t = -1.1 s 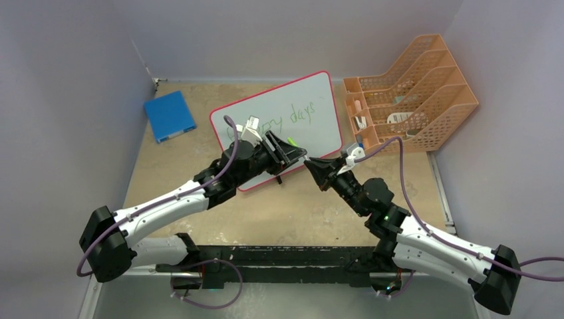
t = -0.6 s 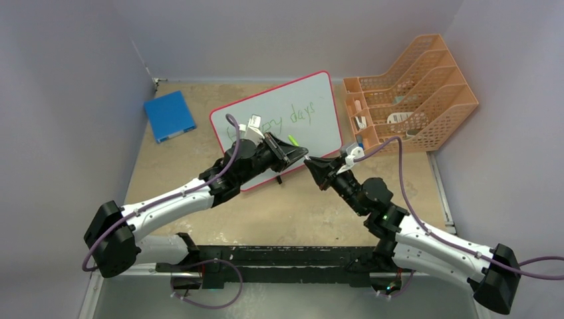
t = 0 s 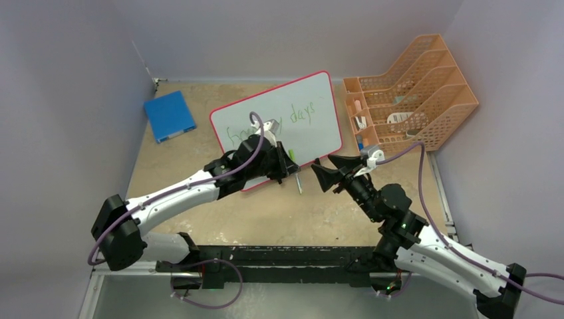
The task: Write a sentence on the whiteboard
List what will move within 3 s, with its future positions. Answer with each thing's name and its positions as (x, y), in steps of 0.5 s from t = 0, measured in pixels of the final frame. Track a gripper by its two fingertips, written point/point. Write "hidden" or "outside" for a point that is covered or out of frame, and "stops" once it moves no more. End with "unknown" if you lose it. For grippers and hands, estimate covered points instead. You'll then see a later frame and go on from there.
white marker with green cap: (296, 172) (290, 204) (288, 216) stops
robot's left gripper: (297, 168)/(298, 168) (291, 202)/(293, 203) (287, 211)/(293, 214) (284, 200)/(295, 205) (243, 159)/(268, 163) (185, 167)/(213, 165) (179, 173)/(207, 170)
robot's right gripper: (313, 163)/(327, 155) (320, 160)/(336, 153) (321, 160)/(337, 153) (322, 160)/(339, 153) (336, 151)/(358, 146) (360, 145)/(387, 145) (362, 146)/(391, 147)

